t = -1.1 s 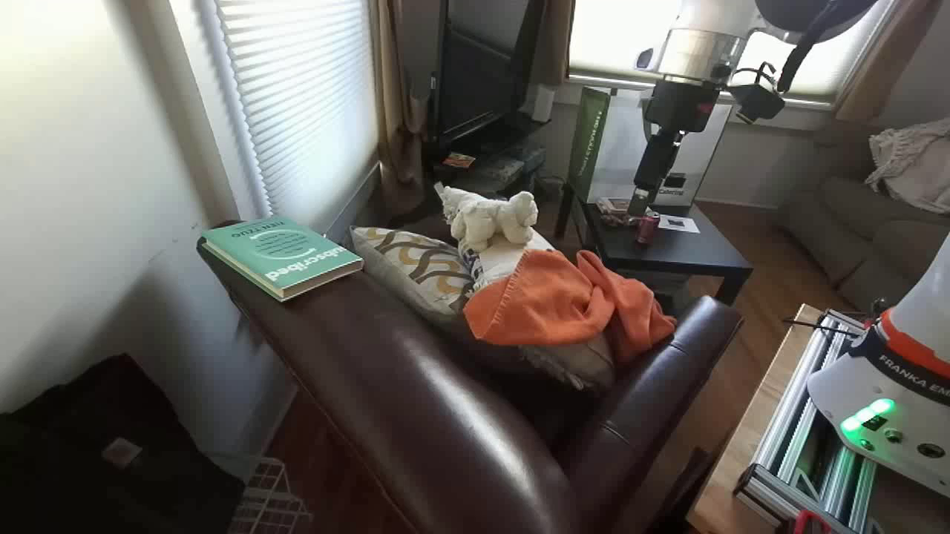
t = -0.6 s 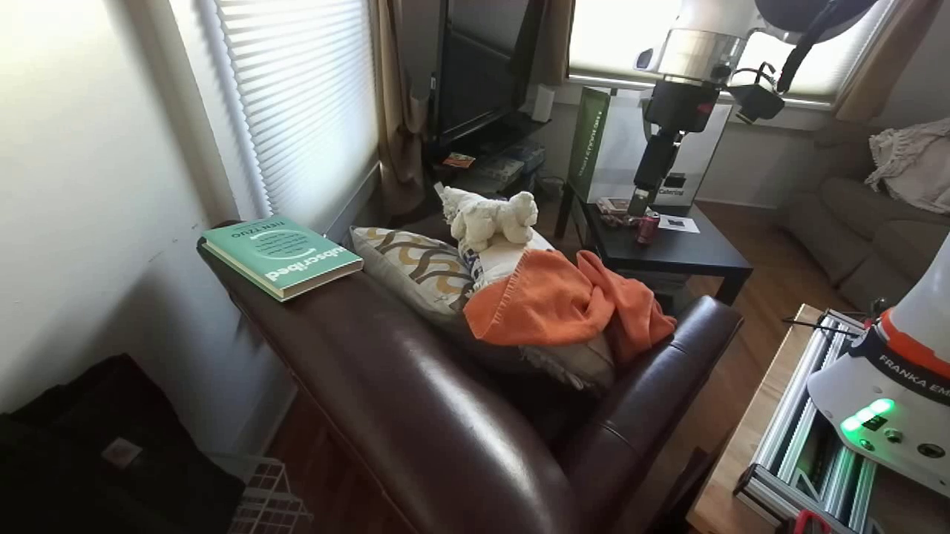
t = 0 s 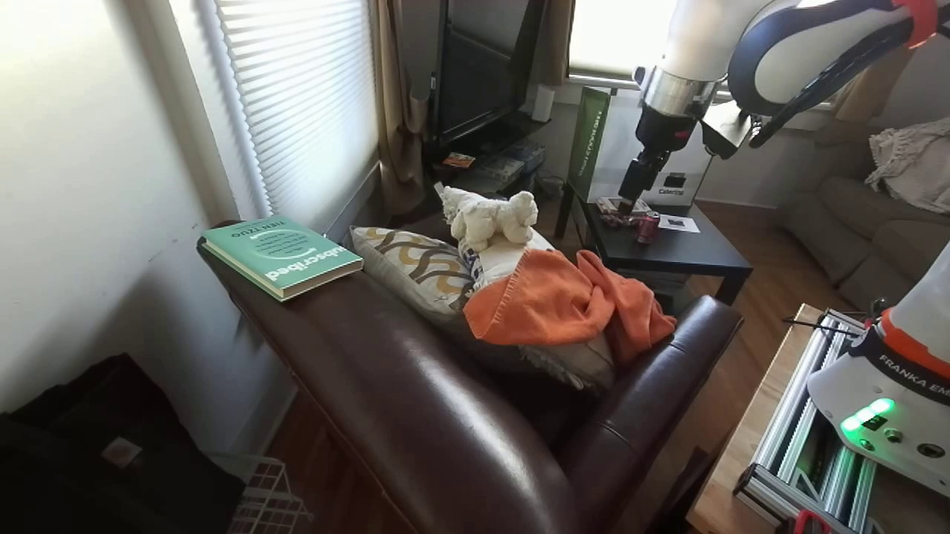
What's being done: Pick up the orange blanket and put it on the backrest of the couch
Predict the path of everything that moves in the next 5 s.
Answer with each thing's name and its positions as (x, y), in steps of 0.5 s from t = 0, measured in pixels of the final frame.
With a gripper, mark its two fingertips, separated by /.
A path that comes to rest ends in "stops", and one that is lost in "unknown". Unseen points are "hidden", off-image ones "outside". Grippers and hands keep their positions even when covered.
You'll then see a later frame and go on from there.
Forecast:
gripper: (642, 188)/(624, 212) (656, 230)/(636, 254) (658, 248)/(638, 272) (665, 264)/(647, 289) (641, 297)/(623, 317) (640, 303)/(617, 321) (637, 314)/(625, 321) (632, 318)/(628, 320) (653, 320)/(650, 322) (627, 310)/(627, 314) (622, 305)/(621, 309)

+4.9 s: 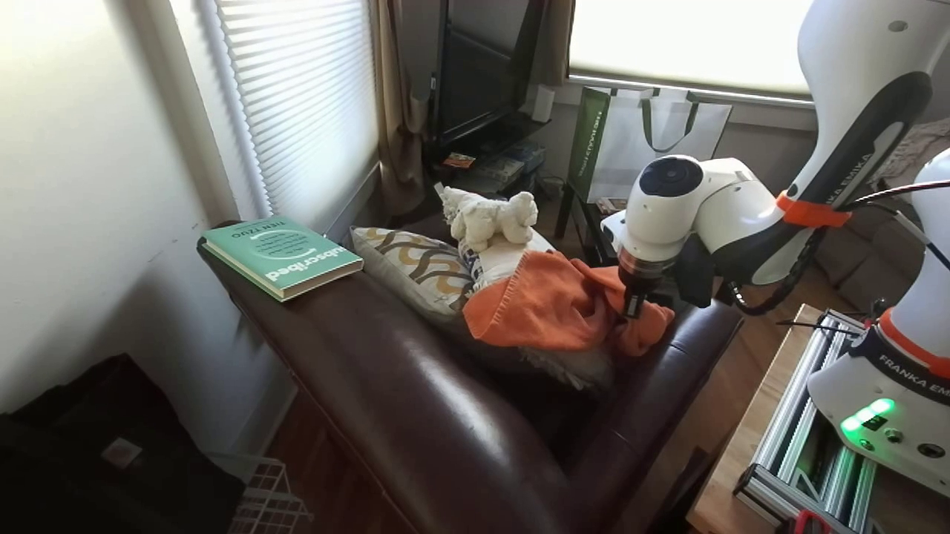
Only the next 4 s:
orange blanket: (566, 303) (564, 296) (561, 281) (564, 273) (551, 244) (482, 187) (448, 206) (414, 305) (389, 378)
gripper: (629, 308)/(628, 313) (582, 251)/(581, 256) (552, 185)/(551, 192) (562, 144)/(560, 153) (533, 74)/(532, 83) outside outside/(389, 5) (315, 107)/(310, 111) (373, 129)/(351, 144)

